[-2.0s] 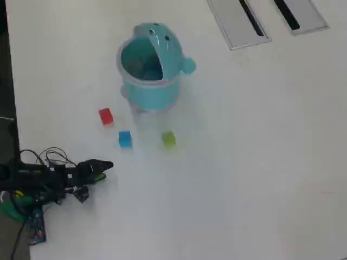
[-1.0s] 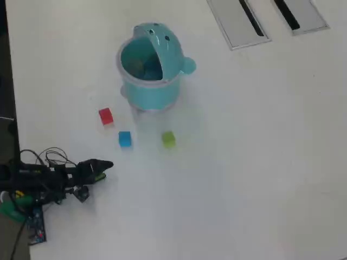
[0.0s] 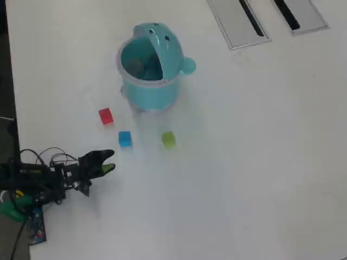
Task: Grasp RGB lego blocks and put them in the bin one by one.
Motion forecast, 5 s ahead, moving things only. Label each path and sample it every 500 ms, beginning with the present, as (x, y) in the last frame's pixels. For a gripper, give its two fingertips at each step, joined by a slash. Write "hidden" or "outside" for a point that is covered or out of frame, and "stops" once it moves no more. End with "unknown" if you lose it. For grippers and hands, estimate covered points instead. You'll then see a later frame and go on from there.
gripper: (115, 152)/(115, 162) (110, 142)/(114, 153) (93, 124)/(103, 135) (88, 111)/(99, 121) (86, 108)/(98, 115) (84, 109)/(95, 113) (88, 110)/(99, 113) (91, 108)/(102, 109) (100, 115)/(110, 114) (101, 116)/(111, 114) (104, 118)/(113, 117)

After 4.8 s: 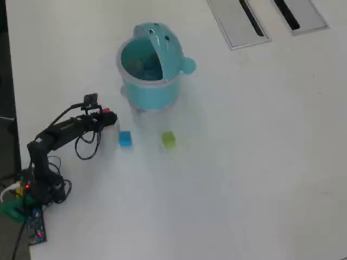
red block: (106, 116) (103, 109) (99, 103) (93, 78) (94, 49) (109, 40) (121, 39) (129, 47) hidden hidden hidden
gripper: (103, 118)/(113, 117) (106, 117)/(113, 116) (100, 106)/(108, 105) (92, 77)/(100, 79) (90, 41)/(99, 43) (104, 30)/(113, 34) (120, 32)/(128, 36) (128, 39)/(137, 43) (129, 39)/(140, 45) (130, 48)/(141, 55) (125, 71)/(136, 79)

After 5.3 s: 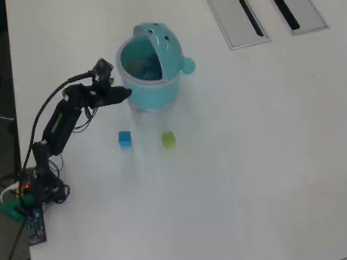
green block: (169, 139) (169, 139) (169, 139) (169, 139) (169, 139) (169, 139) (169, 139) (170, 138) (168, 126) (155, 105) (133, 79)
gripper: (118, 79)/(129, 87) (118, 102)/(128, 109) (134, 114)/(143, 121) (146, 123)/(154, 131) (159, 127)/(166, 135) (165, 132)/(172, 141) (170, 134)/(176, 142) (171, 136)/(175, 141) (172, 123)/(177, 128) (157, 96)/(163, 101) (133, 66)/(140, 72)

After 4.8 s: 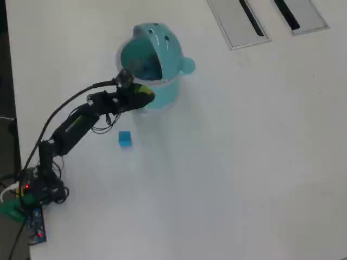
green block: (145, 92) (115, 60) (120, 46) (124, 42) hidden hidden hidden hidden hidden hidden hidden
gripper: (148, 85)/(154, 90) (114, 48)/(122, 53) (118, 34)/(126, 40) (122, 30)/(130, 35) (128, 34)/(138, 40) (125, 39)/(136, 46) (120, 47)/(130, 55) (113, 54)/(124, 63) (102, 68)/(113, 76) (93, 95)/(104, 102) (91, 106)/(103, 109)

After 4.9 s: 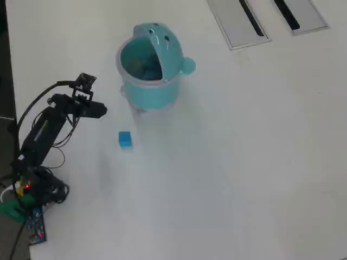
blue block: (125, 139) (125, 139) (125, 139) (125, 139) (125, 139) (125, 139) (125, 139) (126, 136) hidden hidden (106, 61)
gripper: (90, 103)/(102, 107) (95, 111)/(107, 112) (98, 121)/(109, 121) (105, 125)/(117, 125) (113, 130)/(124, 131) (117, 134)/(128, 135) (121, 134)/(131, 136) (124, 137)/(131, 138) (119, 116)/(127, 116) (104, 80)/(112, 83) (104, 54)/(112, 58)

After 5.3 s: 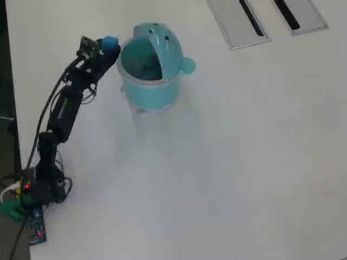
blue block: (110, 44) (118, 45) hidden hidden hidden hidden hidden hidden hidden hidden hidden
gripper: (108, 37)/(116, 41) (116, 37)/(125, 41) (131, 44)/(141, 49) (128, 46)/(139, 52) (112, 63)/(122, 72) (103, 68)/(114, 77) (108, 77)/(118, 89) (110, 85)/(119, 98) (105, 93)/(114, 104) (115, 117)/(121, 126) (115, 138)/(119, 145)

